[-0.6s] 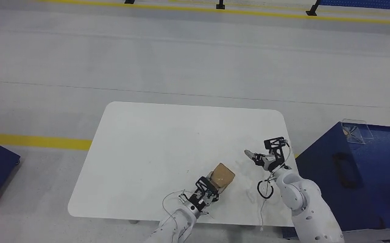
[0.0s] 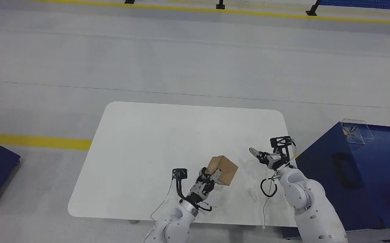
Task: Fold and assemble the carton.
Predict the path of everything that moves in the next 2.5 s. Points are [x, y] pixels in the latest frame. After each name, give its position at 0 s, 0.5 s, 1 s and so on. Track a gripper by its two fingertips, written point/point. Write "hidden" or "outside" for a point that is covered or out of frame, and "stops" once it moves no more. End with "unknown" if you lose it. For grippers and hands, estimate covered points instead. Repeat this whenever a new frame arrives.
small brown cardboard carton: [222, 171] [209, 174] [205, 175] [205, 174] [205, 173] [206, 171]
robot's left gripper: [210, 169]/[220, 170] [187, 174]/[205, 167] [198, 162]/[225, 177] [208, 169]/[208, 169] [208, 165]/[209, 165] [211, 159]/[211, 159]

